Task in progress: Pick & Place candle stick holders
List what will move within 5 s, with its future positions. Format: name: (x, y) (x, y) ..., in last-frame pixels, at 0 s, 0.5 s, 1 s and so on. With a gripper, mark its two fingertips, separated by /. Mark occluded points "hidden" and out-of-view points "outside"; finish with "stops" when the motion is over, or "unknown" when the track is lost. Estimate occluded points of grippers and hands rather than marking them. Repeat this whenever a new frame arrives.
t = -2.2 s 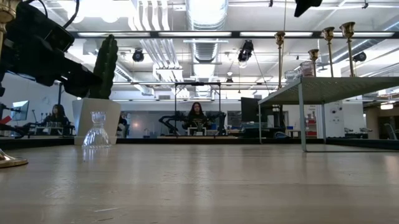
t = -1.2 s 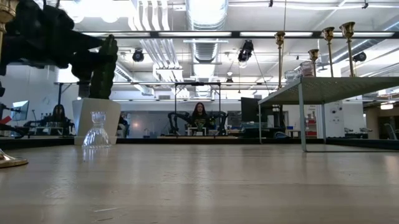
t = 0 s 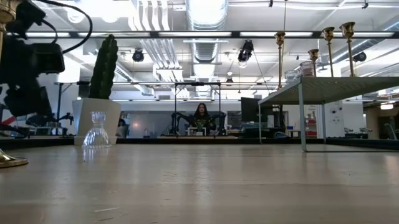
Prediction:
brass candlestick: (3, 86) (3, 86) (3, 86) (8, 85) (9, 85) (44, 67) (103, 38) (161, 18) (197, 9) (222, 4) (235, 3)
robot's left gripper: (38, 111)/(31, 91) outside outside (27, 79)/outside (41, 50)/(0, 19) (44, 26)/(34, 18) outside outside outside outside outside
robot's right gripper: outside outside outside outside outside outside outside/(256, 6) outside outside outside outside

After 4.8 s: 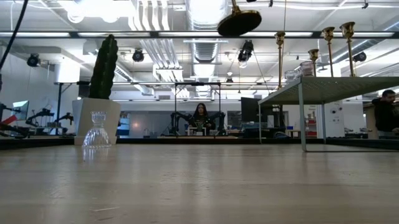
brass candlestick: (234, 3) (235, 4) (254, 10) (280, 20) (289, 43) (291, 50) stops
robot's left gripper: outside outside outside outside (141, 18)/(137, 5) stops
robot's right gripper: outside outside outside outside (281, 24)/(281, 24) (285, 40)/(285, 40) (290, 51)/(290, 51) (289, 53)/(290, 53) (287, 54)/(288, 54) (282, 51)/(288, 51) (284, 50)/(293, 50)

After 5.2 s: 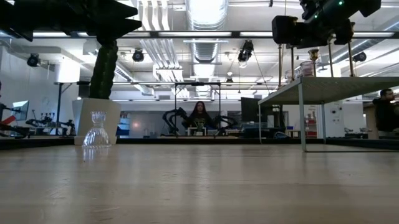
clear ribbed glass candle holder: (97, 131) (97, 131) (97, 131) (97, 131) (97, 131) (97, 131) (97, 131) (97, 131) (97, 131) (103, 131) (108, 131)
robot's left gripper: (142, 20)/(139, 7) (142, 20)/(139, 7) (142, 20)/(139, 7) (142, 20)/(139, 7) (142, 20)/(139, 7) (145, 59)/(149, 53) (111, 74)/(116, 75) (91, 98)/(95, 100) (95, 112)/(98, 114) (100, 115)/(103, 117) (106, 114)/(107, 116)
robot's right gripper: (286, 48)/(295, 48) (282, 49)/(294, 49) (284, 37)/(298, 41) outside/(296, 13) outside outside outside stops

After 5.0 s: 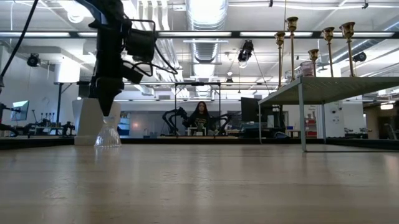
clear ribbed glass candle holder: (108, 131) (108, 131) (108, 131) (110, 131) (118, 131) (129, 131) (140, 131) (151, 132) (161, 132) stops
robot's left gripper: (106, 114)/(107, 116) (104, 97)/(110, 99) (108, 114)/(119, 108) (100, 121)/(111, 120) (114, 123)/(125, 123) (127, 125)/(137, 124) (152, 124)/(153, 124) (158, 125)/(159, 124) (159, 122)/(170, 121) (167, 129)/(181, 129) (175, 130)/(181, 130)

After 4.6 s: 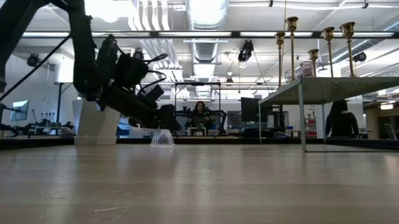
clear ribbed glass candle holder: (163, 132) (163, 131) (178, 106) (210, 53) (238, 44) (242, 38) (235, 31) (226, 24) (220, 20) (219, 21) (229, 22)
robot's left gripper: (170, 131)/(184, 131) (175, 130)/(180, 130) (196, 98)/(196, 92) (227, 37)/(225, 31) (249, 29)/(248, 22) (260, 15)/(256, 7) outside outside outside outside outside

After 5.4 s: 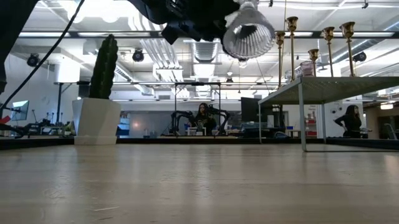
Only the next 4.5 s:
clear ribbed glass candle holder: (249, 26) (271, 14) (305, 27) (317, 47) (322, 53) (325, 56) (328, 58) (330, 62) stops
robot's left gripper: (255, 15)/outside (246, 63)/(238, 48) (220, 62)/(220, 54) (181, 52)/(186, 46) (176, 51)/(181, 46) stops
robot's right gripper: outside outside outside (325, 25)/(325, 25) (323, 36)/(323, 36) (329, 34)/(329, 34) (329, 42)/(329, 42) (332, 49)/(332, 49) (334, 49)/(334, 49) (329, 49)/(329, 49)

